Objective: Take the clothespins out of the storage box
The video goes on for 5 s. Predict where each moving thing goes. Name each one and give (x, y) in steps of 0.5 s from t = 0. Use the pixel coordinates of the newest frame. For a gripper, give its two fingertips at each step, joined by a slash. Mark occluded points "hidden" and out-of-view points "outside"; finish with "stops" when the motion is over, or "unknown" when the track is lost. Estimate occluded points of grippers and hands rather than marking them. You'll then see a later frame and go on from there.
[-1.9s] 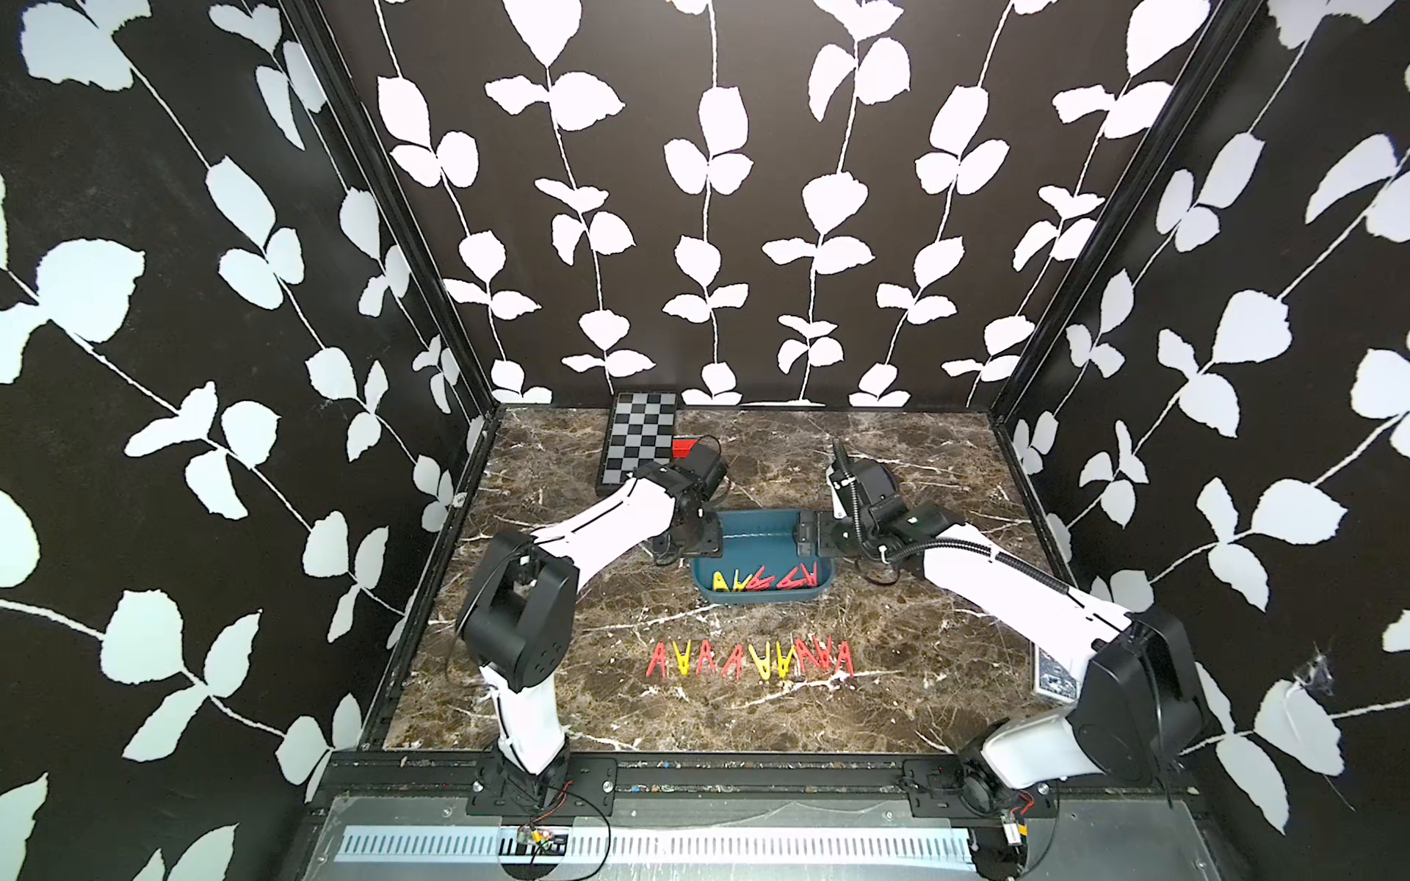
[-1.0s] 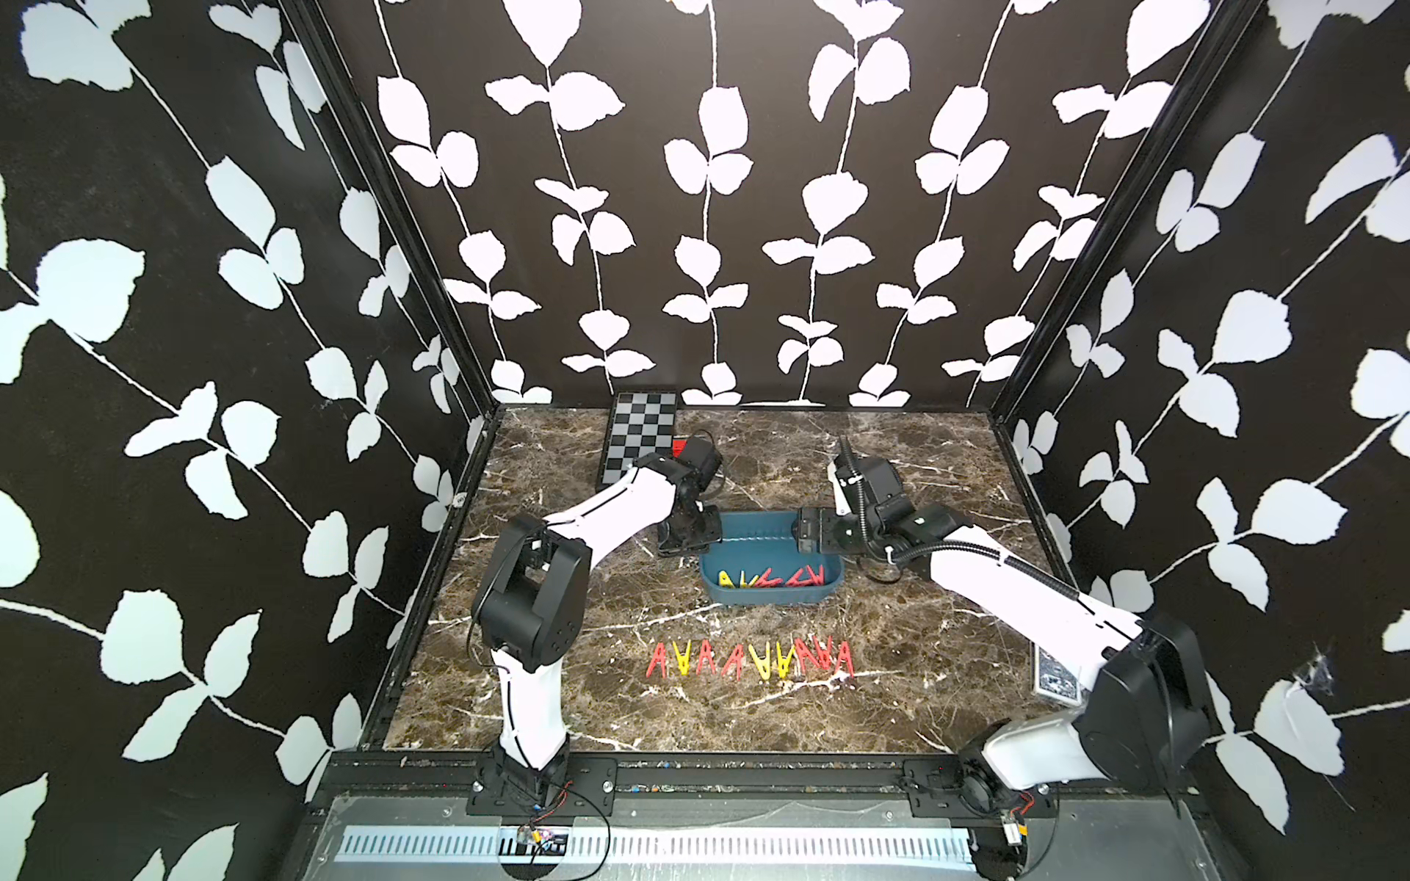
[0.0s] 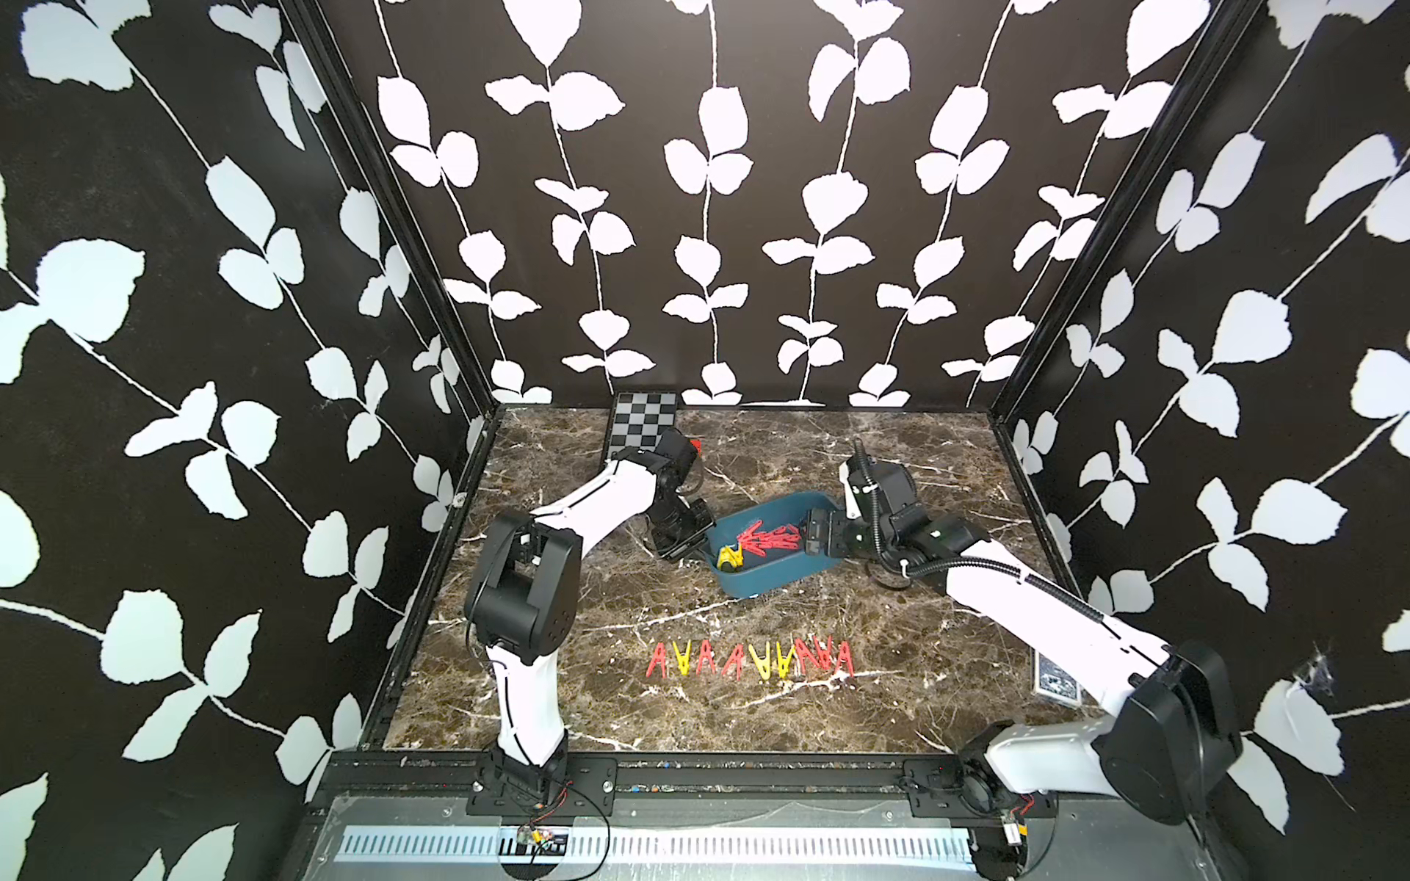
red clothespin: (784, 535) (781, 538) (780, 542) (780, 539) (785, 540) (790, 543) (795, 544) (804, 545) (813, 546) (851, 600) (874, 651)
left gripper: (714, 544)/(705, 551) (709, 536)/(699, 541) (712, 536)/(701, 539) (712, 542)/(701, 544) (721, 521)/(713, 534) (728, 501)/(722, 523) (729, 502)/(722, 524) (733, 507)/(728, 530) (737, 512)/(733, 536) (764, 522)/(760, 551) (777, 531)/(773, 564)
right gripper: (808, 518)/(806, 553) (802, 520)/(802, 555) (786, 524)/(791, 558) (786, 529)/(793, 557) (796, 532)/(805, 551) (799, 534)/(809, 547) (799, 535)/(808, 543) (803, 535)/(812, 542) (808, 535)/(817, 540) (845, 592)/(853, 596) (867, 645)/(876, 647)

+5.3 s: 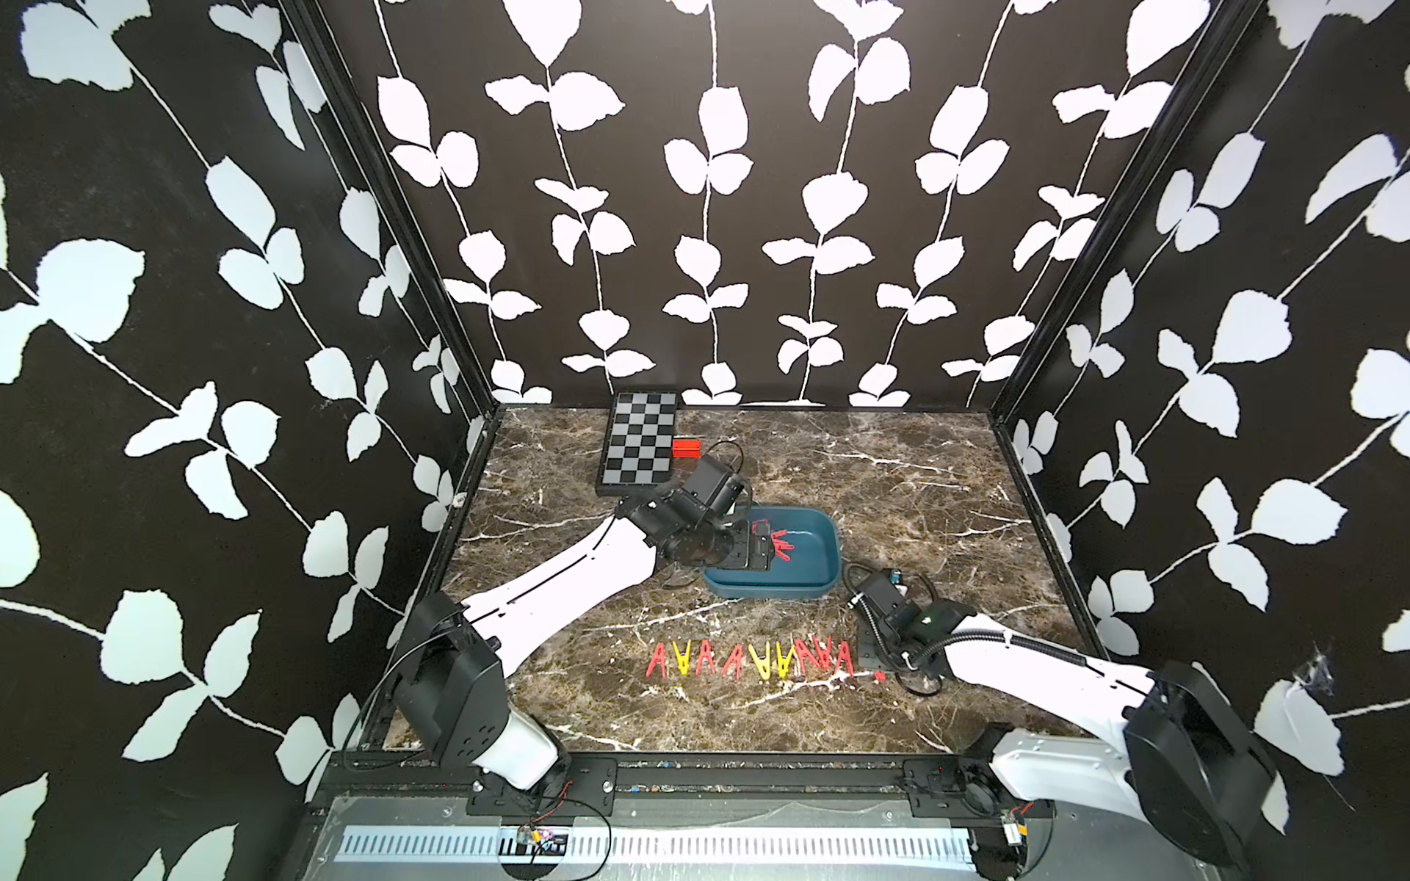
left gripper: (773, 535)/(769, 568) (767, 535)/(763, 568) (762, 535)/(756, 566) (756, 538)/(748, 563) (750, 543)/(738, 562) (739, 545)/(724, 557) (733, 548)/(720, 557) (731, 549)/(720, 557) (729, 551)/(720, 557) (718, 540)/(709, 544) (687, 559)/(679, 564)
right gripper: (868, 661)/(879, 663) (865, 658)/(879, 661) (854, 622)/(863, 642) (843, 584)/(845, 616) (834, 558)/(833, 593) (828, 550)/(826, 585) (826, 546)/(824, 581) (824, 546)/(822, 581) (824, 544)/(822, 579) (811, 542)/(808, 577) (775, 537)/(775, 573)

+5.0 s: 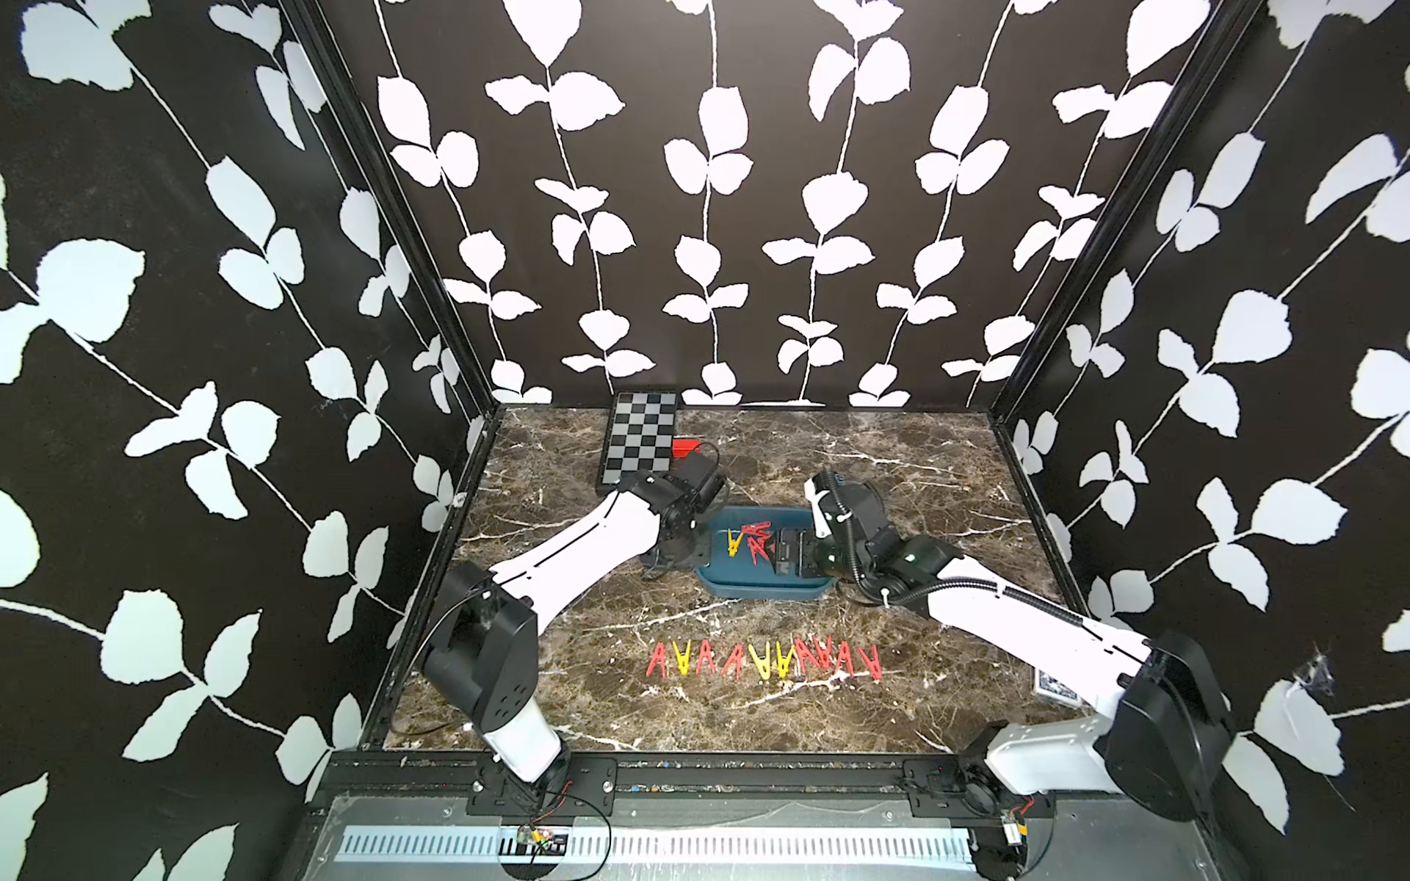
left gripper: (687, 559)/(679, 564) (653, 622)/(642, 627) (630, 659)/(619, 663) (632, 663)/(616, 668) (654, 626)/(642, 641) (690, 559)/(687, 595) (697, 548)/(695, 584) (701, 542)/(698, 577) (702, 541)/(699, 576) (710, 535)/(708, 570) (739, 526)/(736, 561)
right gripper: (775, 537)/(775, 573) (752, 542)/(752, 579) (740, 544)/(740, 581) (739, 542)/(740, 578) (746, 539)/(750, 570) (760, 533)/(767, 559) (751, 538)/(759, 561) (743, 545)/(751, 564) (745, 551)/(751, 563) (753, 554)/(759, 564) (798, 575)/(805, 584)

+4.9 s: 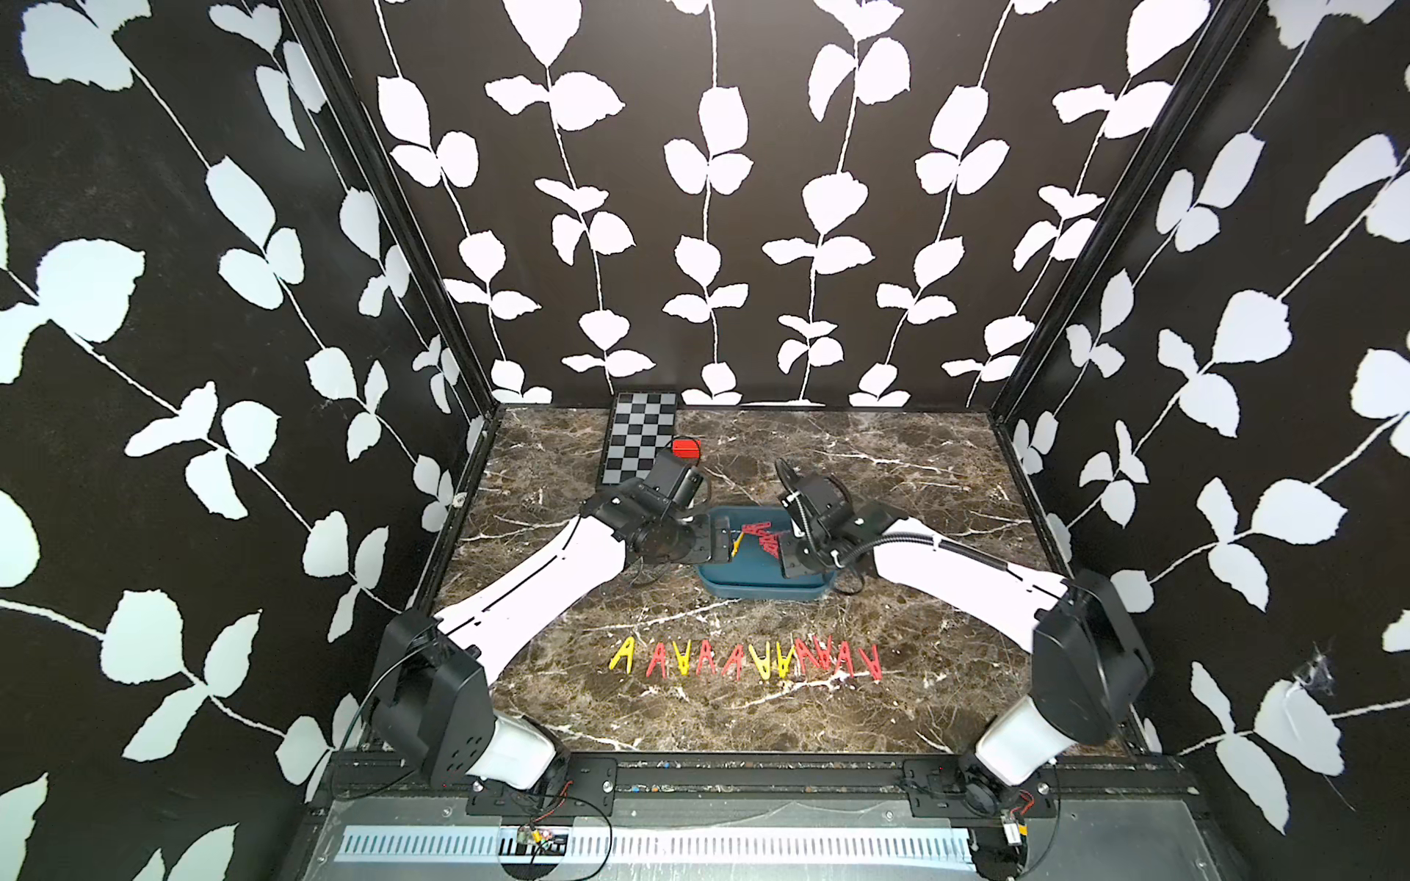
left gripper: (729, 526)/(727, 562) (775, 524)/(771, 559) (783, 524)/(778, 558) (789, 524)/(784, 557) (788, 525)/(783, 557) (781, 527)/(773, 557) (767, 528)/(754, 551) (748, 527)/(728, 540) (745, 533)/(724, 541) (738, 537)/(725, 540) (723, 534)/(712, 537)
right gripper: (784, 566)/(791, 575) (853, 612)/(859, 621) (872, 644)/(880, 650) (887, 670)/(897, 674) (881, 662)/(895, 671) (864, 606)/(870, 634) (845, 568)/(847, 604) (826, 543)/(826, 578) (820, 537)/(820, 573) (820, 537)/(820, 573) (806, 534)/(807, 569)

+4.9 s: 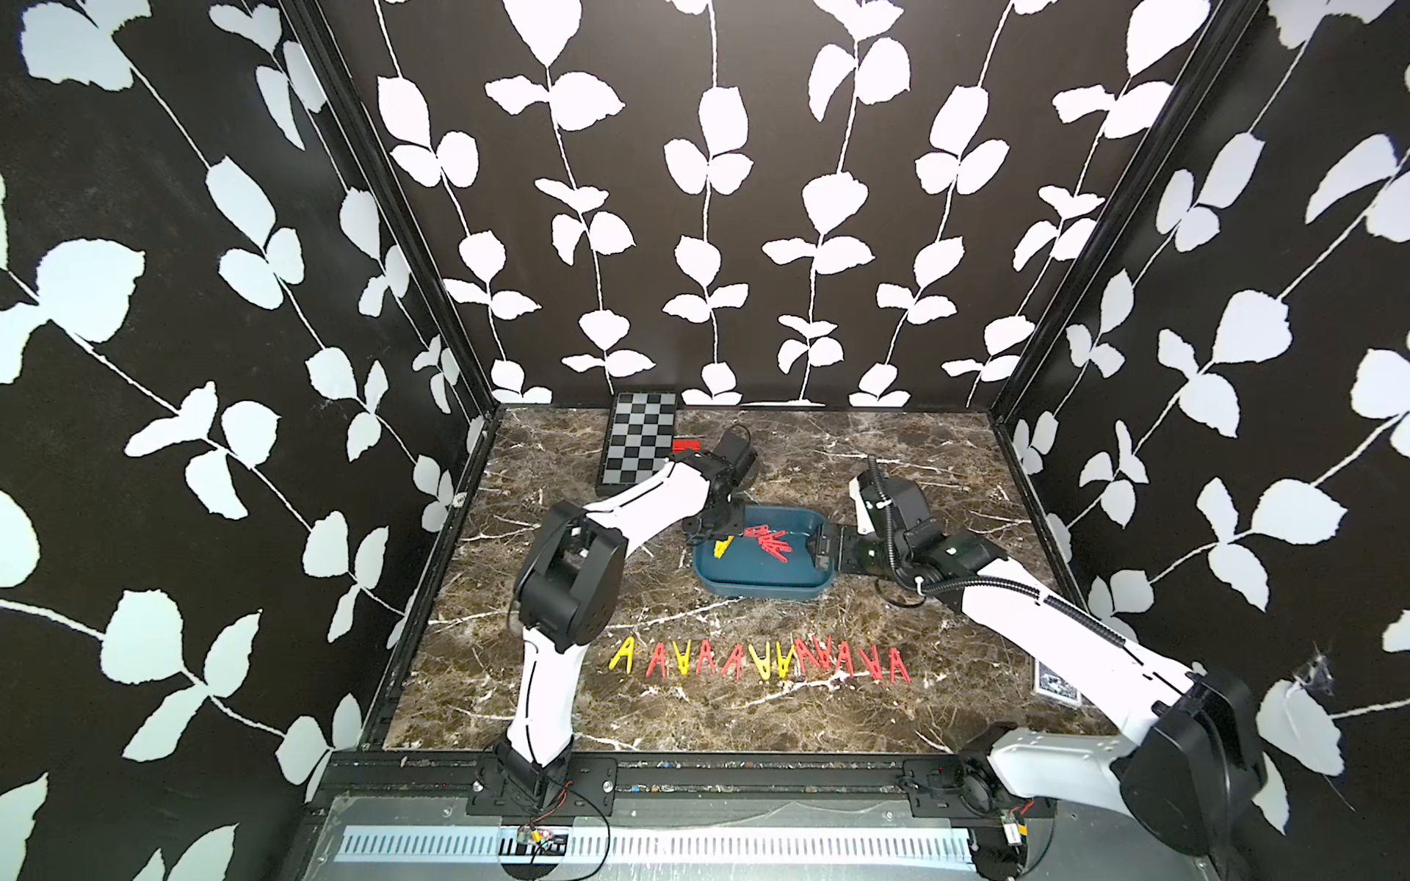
yellow clothespin: (723, 544) (690, 548) (617, 601) (607, 634) (600, 660) stops
left gripper: (729, 533)/(718, 535) (696, 540)/(685, 542) (624, 592)/(613, 595) (612, 627)/(601, 628) (605, 652)/(590, 654) (619, 626)/(595, 640) (654, 557)/(659, 590) (658, 552)/(663, 585) (661, 549)/(665, 582) (663, 548)/(667, 581) (673, 539)/(676, 570)
right gripper: (813, 535)/(813, 570) (780, 531)/(782, 564) (745, 526)/(747, 557) (740, 526)/(743, 557) (740, 526)/(744, 555) (757, 525)/(763, 548) (761, 526)/(774, 546) (761, 525)/(774, 543) (760, 528)/(772, 540) (763, 530)/(773, 538) (781, 523)/(789, 528)

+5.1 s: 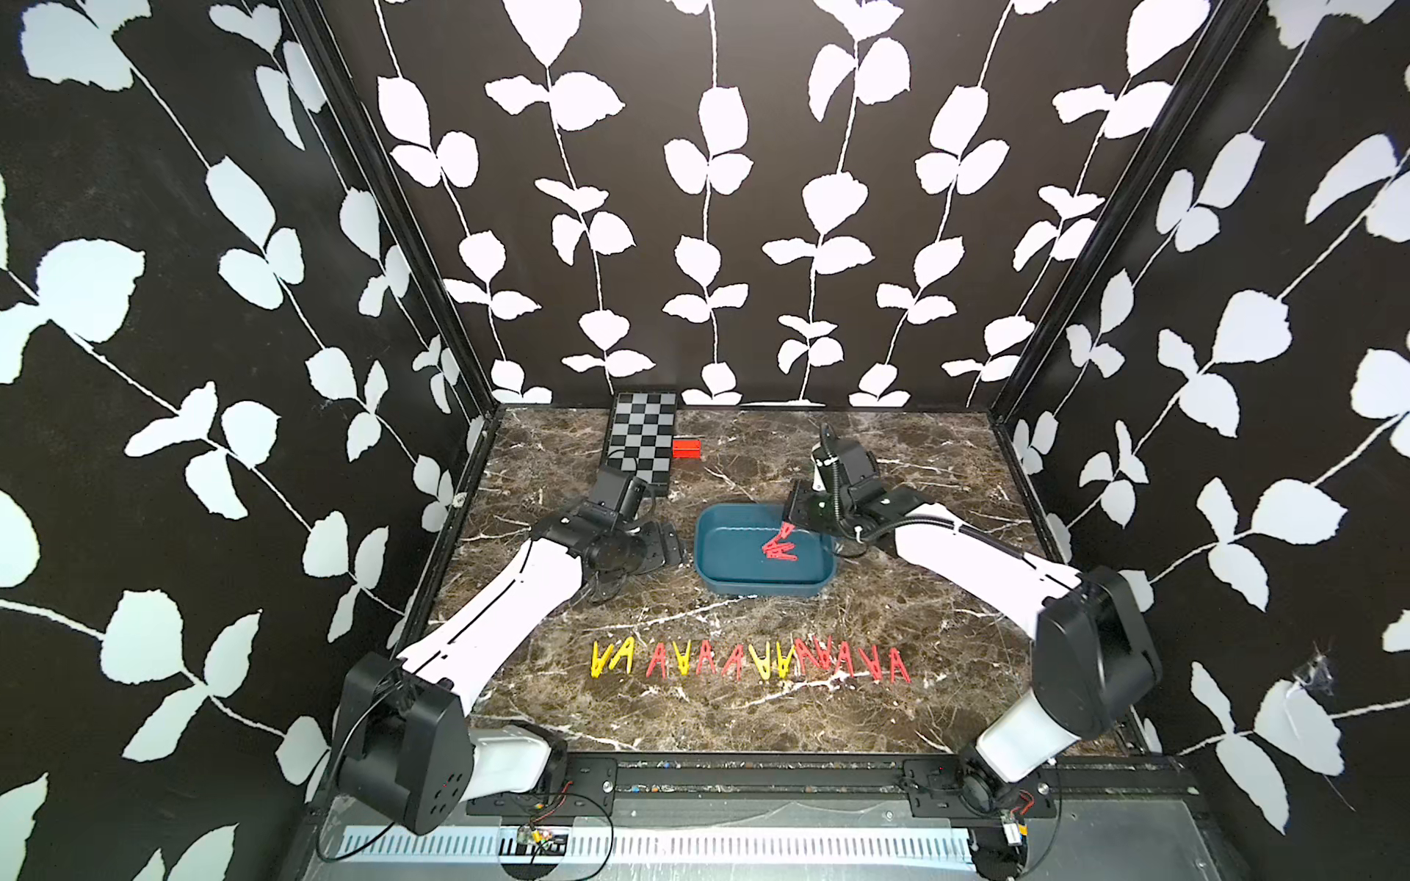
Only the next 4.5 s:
red clothespin: (784, 533) (861, 584) (904, 640) (919, 655) stops
left gripper: (676, 535)/(679, 566) (723, 524)/(720, 555) (723, 524)/(720, 555) (721, 522)/(719, 553) (720, 522)/(718, 553) (720, 522)/(718, 553) (738, 518)/(734, 548) (765, 511)/(754, 542) (793, 525)/(780, 548) (797, 531)/(784, 548)
right gripper: (786, 520)/(795, 524) (859, 570)/(868, 575) (900, 627)/(911, 629) (915, 642)/(926, 642) (913, 647)/(927, 645) (906, 645)/(934, 643) (873, 566)/(877, 599) (848, 526)/(848, 562) stops

